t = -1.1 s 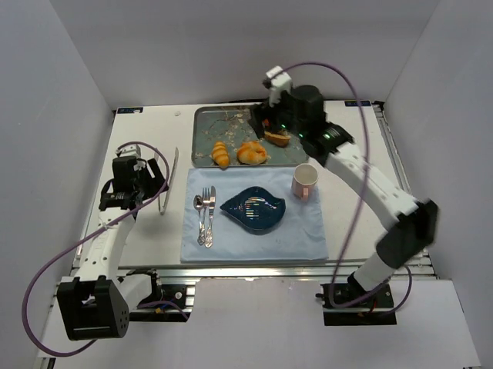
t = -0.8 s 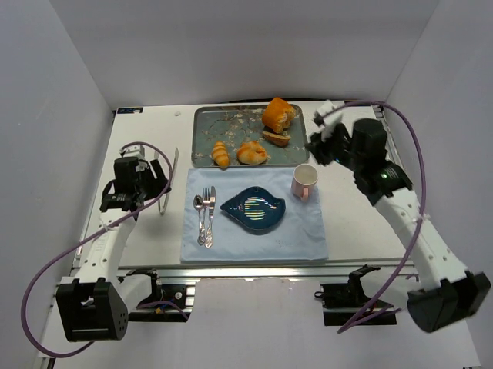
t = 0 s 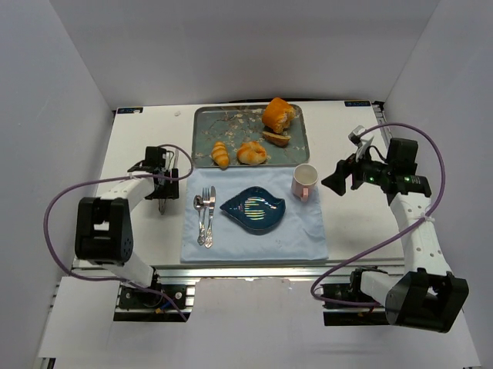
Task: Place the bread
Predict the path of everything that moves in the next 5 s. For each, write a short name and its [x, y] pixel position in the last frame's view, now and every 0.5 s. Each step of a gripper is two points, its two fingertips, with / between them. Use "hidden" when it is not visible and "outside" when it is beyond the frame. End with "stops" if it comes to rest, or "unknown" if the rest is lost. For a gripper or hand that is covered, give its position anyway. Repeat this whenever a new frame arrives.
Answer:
round bread roll: [252, 153] [252, 153] [252, 153] [252, 153] [252, 153] [252, 153] [253, 152] [255, 151] [257, 151] [259, 155] [256, 188]
metal tongs: [166, 181] [172, 175] [182, 166] [210, 170] [223, 173] [224, 171] [225, 171] [227, 171] [228, 171] [225, 181] [219, 214]
robot's left gripper: [152, 198]/[172, 197] [166, 189]/[168, 189] [183, 177]/[184, 177] [208, 179]/[214, 176] [219, 182]/[225, 178] [219, 179]/[227, 174] [223, 180]/[230, 175] [227, 179]/[231, 177] [228, 174]/[232, 172] [221, 188]/[225, 186] [214, 223]/[217, 221]
robot's right gripper: [322, 181]/[337, 167] [325, 172]/[340, 159] [323, 177]/[338, 163] [322, 180]/[336, 166] [321, 183]/[335, 168] [320, 185]/[334, 169] [320, 186]/[333, 171] [320, 187]/[334, 171] [321, 188]/[334, 171] stops

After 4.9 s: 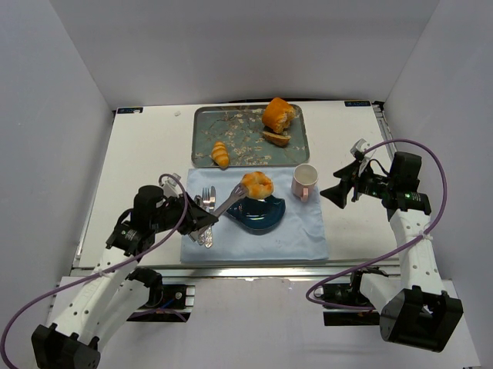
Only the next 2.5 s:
round bread roll: [257, 185] [253, 200] [253, 204] stops
metal tongs: [220, 211] [217, 223] [217, 223] [209, 205] [164, 176] [161, 191]
robot's left gripper: [214, 221]/[217, 218] [213, 232]/[216, 230] [209, 233]/[216, 229] [204, 213]/[209, 210] [162, 183]/[167, 182] [156, 205]/[167, 204]
robot's right gripper: [320, 191]/[333, 174] [320, 192]/[333, 175] [320, 192]/[333, 175] [320, 193]/[333, 175] [308, 198]/[319, 178] [303, 182]/[319, 165]

